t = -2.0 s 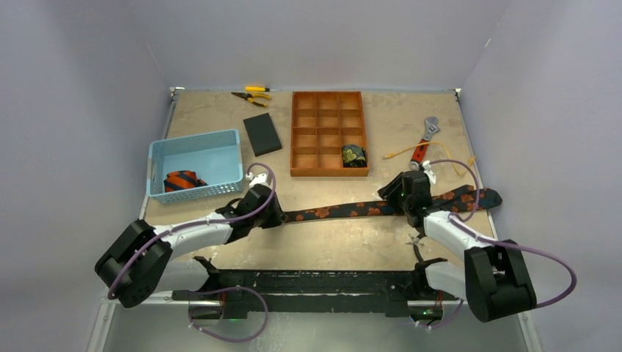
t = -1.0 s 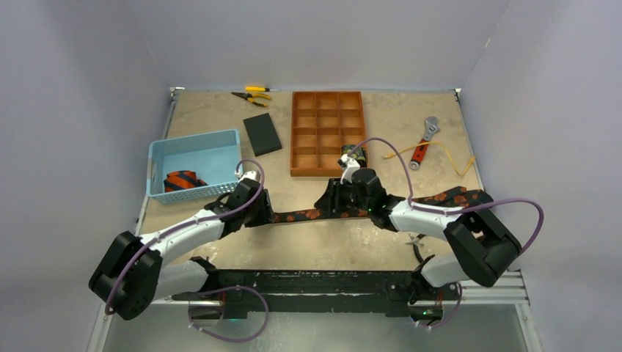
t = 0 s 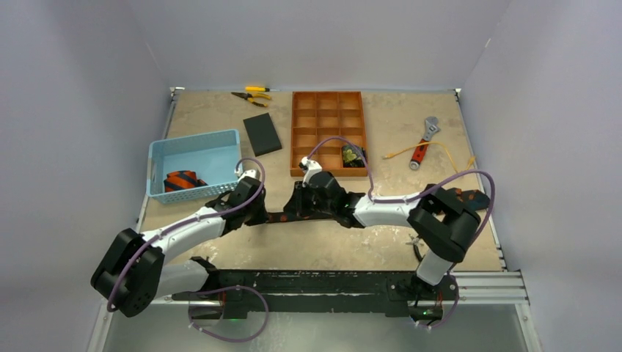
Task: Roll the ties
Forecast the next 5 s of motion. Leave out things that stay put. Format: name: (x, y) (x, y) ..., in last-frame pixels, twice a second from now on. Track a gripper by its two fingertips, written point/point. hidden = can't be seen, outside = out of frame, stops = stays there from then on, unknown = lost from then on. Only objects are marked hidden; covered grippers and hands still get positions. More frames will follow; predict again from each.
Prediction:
robot's left gripper: (266, 217)/(267, 216) (264, 215)/(266, 215) (278, 209)/(280, 209) (280, 210)/(281, 210) (281, 208)/(283, 208) (286, 208)/(287, 208) (288, 208)/(290, 208) (293, 206)/(295, 206) (292, 207)/(304, 208) (292, 199)/(307, 200) (262, 199)/(278, 196)
robot's right gripper: (285, 208)/(286, 208) (282, 212)/(282, 212) (277, 211)/(277, 211) (289, 211)/(290, 211) (304, 201)/(306, 201) (292, 214)/(293, 214) (293, 212)/(294, 212) (312, 217)/(317, 217) (318, 214)/(324, 213) (314, 214)/(321, 213) (307, 211)/(315, 209)

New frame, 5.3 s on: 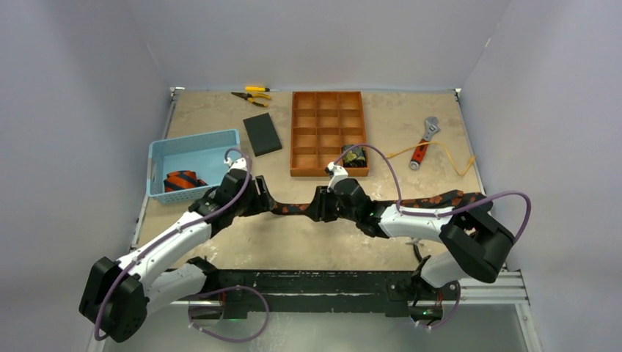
robot's left gripper: (257, 205)/(273, 202) (262, 207)/(274, 203) (269, 207)/(275, 204) (271, 204)/(272, 204) (260, 204)/(262, 204) (258, 205)/(260, 205) (270, 203)/(271, 203) (274, 206)/(276, 206) (276, 201)/(277, 201) (282, 200)/(283, 200) (293, 200)/(294, 200)
robot's right gripper: (304, 212)/(311, 210) (303, 211)/(309, 210) (302, 212)/(309, 210) (301, 211)/(307, 210) (289, 205)/(290, 205) (275, 207)/(275, 207) (270, 210)/(271, 210) (274, 210)/(276, 209) (279, 209)/(282, 209) (307, 206)/(310, 207) (308, 206)/(310, 207)

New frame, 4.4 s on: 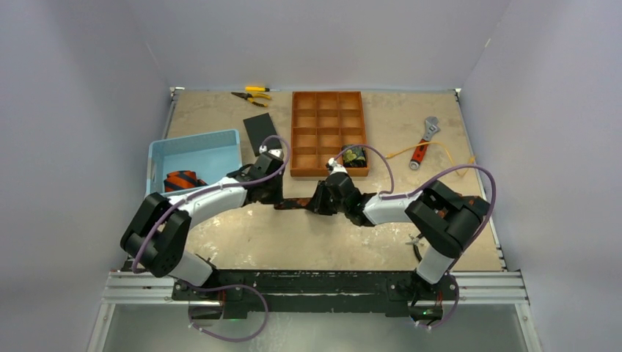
robot's left gripper: (281, 200)/(282, 200) (291, 199)/(292, 200) (299, 201)/(302, 201) (297, 199)/(309, 201) (298, 196)/(313, 199) (299, 192)/(314, 194) (288, 186)/(304, 187) (266, 192)/(283, 189) (259, 189)/(277, 185) (256, 191)/(274, 187) (256, 193)/(273, 189)
robot's right gripper: (306, 207)/(309, 207) (307, 207)/(309, 207) (309, 206)/(311, 206) (310, 206)/(312, 206) (311, 206)/(316, 206) (310, 205)/(316, 205) (305, 199)/(313, 199) (297, 193)/(309, 193) (285, 194)/(299, 193) (281, 192)/(295, 190) (283, 194)/(293, 193)

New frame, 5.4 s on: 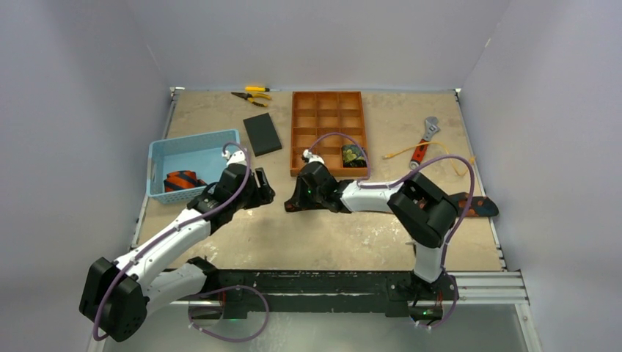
robot's left gripper: (256, 196)/(273, 193) (268, 207)/(283, 203) (281, 219)/(293, 214) (288, 225)/(298, 220) (286, 225)/(295, 220) (285, 223)/(294, 218) (286, 223)/(295, 217) (288, 220)/(298, 215) (303, 221)/(313, 216) (312, 218)/(319, 214) (315, 219)/(320, 216)
robot's right gripper: (292, 200)/(293, 200) (301, 207)/(301, 207) (307, 217)/(308, 217) (302, 215)/(302, 215) (297, 217)/(298, 217) (303, 215)/(304, 215) (312, 209)/(312, 209) (320, 214)/(320, 214) stops

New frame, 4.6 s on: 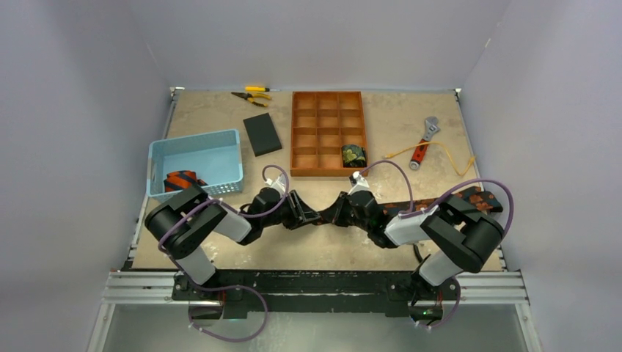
black tie with orange flowers: (410, 209) (410, 209) (408, 209) (395, 208) (379, 209) (370, 209) stops
robot's left gripper: (313, 219)/(319, 215) (316, 220)/(319, 218) (312, 221)/(313, 220) (292, 217)/(294, 217) (270, 210)/(272, 210) (259, 207)/(261, 207) (261, 207)/(263, 207) (271, 207)/(273, 207) (269, 206)/(271, 206) (272, 208)/(274, 209) (284, 208)/(287, 209)
robot's right gripper: (322, 213)/(322, 213) (323, 213)/(323, 213) (322, 213)/(328, 214) (321, 202)/(323, 202) (304, 205)/(304, 205) (282, 207)/(282, 207) (271, 206)/(271, 206) (272, 207)/(272, 207) (282, 205)/(282, 205) (306, 211)/(306, 211) (306, 210)/(306, 210)

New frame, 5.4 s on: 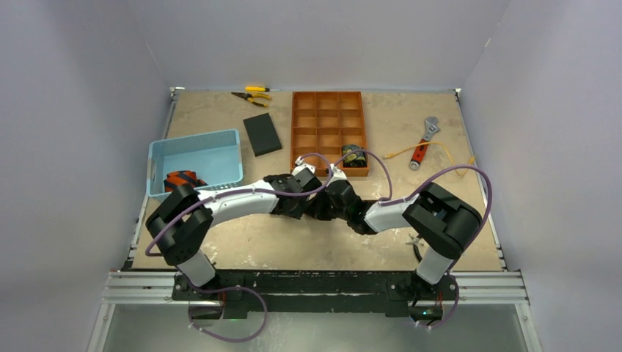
robot's left gripper: (281, 206)/(294, 211) (281, 198)/(298, 203) (251, 194)/(269, 191) (255, 195)/(273, 190) (256, 198)/(273, 194) (255, 202)/(272, 197) (254, 206)/(271, 200) (254, 209)/(271, 203) (255, 210)/(271, 204) (258, 210)/(273, 205) (261, 210)/(275, 204)
robot's right gripper: (306, 210)/(307, 210) (307, 210)/(309, 210) (293, 201)/(305, 200) (288, 203)/(298, 203) (284, 207)/(294, 208) (284, 202)/(296, 201) (280, 201)/(293, 200) (279, 205)/(292, 204) (282, 205)/(286, 205) (287, 202)/(288, 202) (285, 207)/(285, 207)

